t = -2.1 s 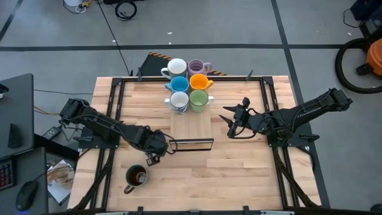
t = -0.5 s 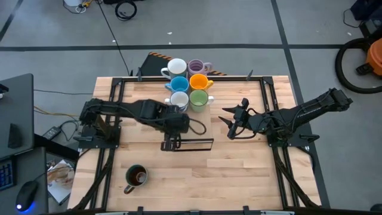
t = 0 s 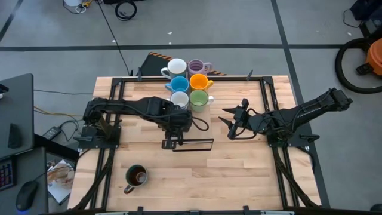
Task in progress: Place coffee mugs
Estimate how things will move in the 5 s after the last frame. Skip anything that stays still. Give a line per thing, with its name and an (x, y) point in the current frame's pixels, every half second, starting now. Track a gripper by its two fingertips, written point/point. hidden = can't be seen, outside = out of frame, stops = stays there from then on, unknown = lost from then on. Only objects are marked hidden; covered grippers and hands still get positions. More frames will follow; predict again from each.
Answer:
dark green mug with brown interior: (136, 177) (136, 177) (136, 177) (136, 177) hidden hidden hidden (143, 177) (162, 176) (173, 174) (173, 175)
robot's left gripper: (178, 132)/(178, 133) (179, 129)/(179, 134) (180, 127)/(179, 134) (165, 145)/(165, 153) (142, 164)/(143, 172) (137, 159)/(139, 164) (132, 163)/(135, 170) (143, 167)/(143, 169) (162, 164)/(162, 165) (178, 163)/(178, 164) (171, 164)/(171, 166)
robot's right gripper: (219, 117)/(222, 109) (219, 118)/(222, 110) (219, 118)/(222, 110) (219, 118)/(222, 110) (219, 117)/(222, 108) (218, 116)/(221, 108) (217, 117)/(221, 109) (217, 117)/(220, 109) (217, 118)/(220, 110) (219, 125)/(221, 117) (219, 129)/(221, 120)

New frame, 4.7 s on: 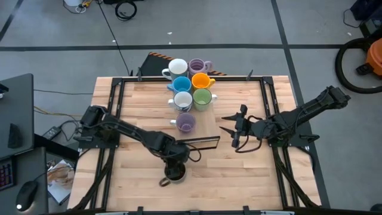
dark green mug with brown interior: (174, 173) (172, 175) (170, 178) (168, 180) (172, 179) (168, 175) (165, 173) stops
robot's left gripper: (175, 163)/(175, 164) (167, 168)/(167, 170) (164, 171)/(164, 173) (170, 167)/(170, 169) (173, 168)/(173, 171) (171, 165)/(172, 167) (164, 164)/(164, 166) (166, 162)/(166, 166) (161, 156)/(162, 164) (157, 152)/(157, 160) (154, 151)/(154, 159)
robot's right gripper: (219, 127)/(222, 118) (221, 130)/(223, 122) (218, 129)/(220, 122) (210, 128)/(212, 120) (211, 127)/(213, 120) (221, 123)/(224, 116) (221, 123)/(224, 116) (221, 125)/(224, 118) (221, 127)/(223, 119) (212, 152)/(213, 143) (192, 179)/(190, 169)

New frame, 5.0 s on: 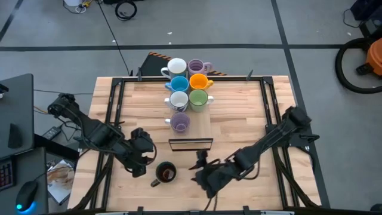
dark green mug with brown interior: (165, 173) (166, 172) (167, 171) (170, 169) (182, 168) (200, 168) (213, 167) (225, 158) (234, 144) (231, 136) (230, 133)
robot's left gripper: (154, 151)/(154, 159) (153, 153)/(154, 160) (153, 153)/(154, 160) (152, 155)/(153, 163) (150, 159)/(150, 166) stops
robot's right gripper: (192, 179)/(190, 169) (175, 187)/(171, 179) (176, 183)/(172, 176) (176, 181)/(175, 179) (187, 180)/(186, 178) (204, 180)/(203, 178) (215, 179)/(215, 177) (228, 170)/(227, 168) (231, 149)/(231, 147) (225, 139)/(227, 136) (231, 148)/(231, 140)

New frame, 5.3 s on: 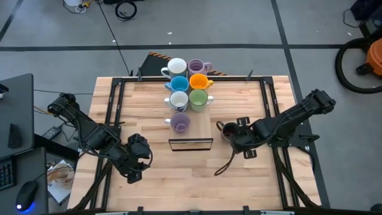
dark green mug with brown interior: (230, 133) (235, 131) (234, 130) (233, 131) (232, 132) (235, 132) (230, 131) (227, 127) (214, 123) (207, 121) (204, 120)
robot's right gripper: (240, 143)/(239, 135) (237, 142)/(236, 140) (232, 141)/(233, 140) (227, 143)/(229, 137) (240, 140)/(237, 132) (243, 139)/(241, 135) (235, 141)/(235, 139) (231, 136)/(232, 135) (219, 134)/(220, 132) (208, 130)/(209, 128) (206, 131)/(206, 127)

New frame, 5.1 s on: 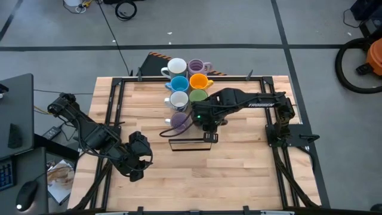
robot's left gripper: (152, 155)/(153, 164) (152, 155)/(153, 164) (152, 156)/(152, 164) (157, 148)/(159, 156) (159, 145)/(161, 153) (159, 149)/(159, 157) (158, 137)/(159, 145) (156, 132)/(157, 139) (156, 133)/(157, 140) (156, 138)/(156, 145) (158, 134)/(157, 142)
robot's right gripper: (205, 130)/(205, 125) (202, 129)/(202, 127) (202, 131)/(202, 128) (201, 132)/(201, 128) (202, 133)/(200, 124) (212, 133)/(210, 121) (219, 127)/(219, 116) (216, 117)/(216, 107) (214, 124)/(212, 115) (220, 125)/(217, 116) (228, 124)/(226, 115)

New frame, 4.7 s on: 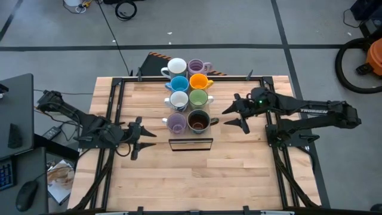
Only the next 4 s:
robot's left gripper: (157, 137)/(156, 145) (156, 132)/(155, 138) (152, 125)/(152, 129) (145, 129)/(145, 131) (145, 131)/(145, 132) (145, 131)/(145, 132) (146, 134)/(145, 135) stops
robot's right gripper: (223, 124)/(221, 114) (231, 122)/(229, 113) (235, 116)/(234, 108) (238, 109)/(239, 102) stops

